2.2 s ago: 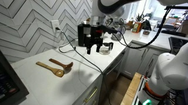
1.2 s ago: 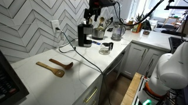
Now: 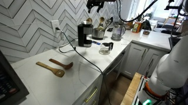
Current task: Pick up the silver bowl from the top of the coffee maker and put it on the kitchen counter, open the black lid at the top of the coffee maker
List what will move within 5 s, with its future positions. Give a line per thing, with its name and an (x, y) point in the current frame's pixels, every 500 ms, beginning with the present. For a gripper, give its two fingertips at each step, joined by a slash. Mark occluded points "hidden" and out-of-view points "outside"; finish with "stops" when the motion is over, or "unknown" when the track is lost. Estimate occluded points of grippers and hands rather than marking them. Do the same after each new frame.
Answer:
silver bowl: (85, 23) (85, 23) (85, 23) (85, 23) (85, 23) (85, 23) (85, 23) (85, 23) (85, 22) (84, 20) (83, 19)
gripper: (97, 12)/(89, 13) (101, 16)/(93, 14) (101, 19)/(93, 16) (101, 22)/(93, 18) (99, 23)/(92, 20) (95, 24)/(90, 22) (92, 25)/(91, 24) (91, 23)/(91, 23) (91, 22)/(91, 21) (91, 20)/(91, 20) (88, 17)/(88, 17)

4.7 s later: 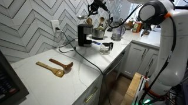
silver bowl: (82, 17) (84, 20) (86, 23) (89, 29) (90, 41) (91, 47) (89, 49) (87, 51) stops
gripper: (89, 17)/(88, 17) (91, 19)/(91, 19) (95, 23)/(95, 23) (96, 27)/(96, 27) (98, 39)/(98, 39) (96, 45)/(96, 45) (94, 48)/(94, 48) (93, 49)/(93, 49) (93, 49)/(93, 49) (93, 50)/(92, 50) (93, 47)/(89, 46)

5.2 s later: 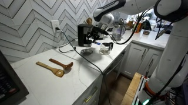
gripper: (93, 43)/(88, 42) (94, 31)/(87, 28) (95, 26)/(88, 23) (97, 24)/(90, 21) (99, 25)/(92, 21) (98, 26)/(91, 22) (95, 28)/(89, 23) (93, 27)/(87, 22) (92, 26)/(87, 21) (91, 25)/(86, 19) (89, 21)/(84, 15)

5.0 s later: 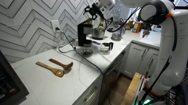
black coffee maker lid: (84, 22) (83, 20) (81, 19) (80, 18) stops
gripper: (89, 21)/(84, 15) (87, 20)/(80, 14) (84, 17)/(77, 12) (82, 17)/(75, 13) (80, 15)/(74, 11) (79, 14)/(73, 10) (79, 13)/(73, 9) (80, 12)/(74, 8) (84, 10)/(77, 7) (91, 7)/(84, 5) (94, 6)/(86, 3)

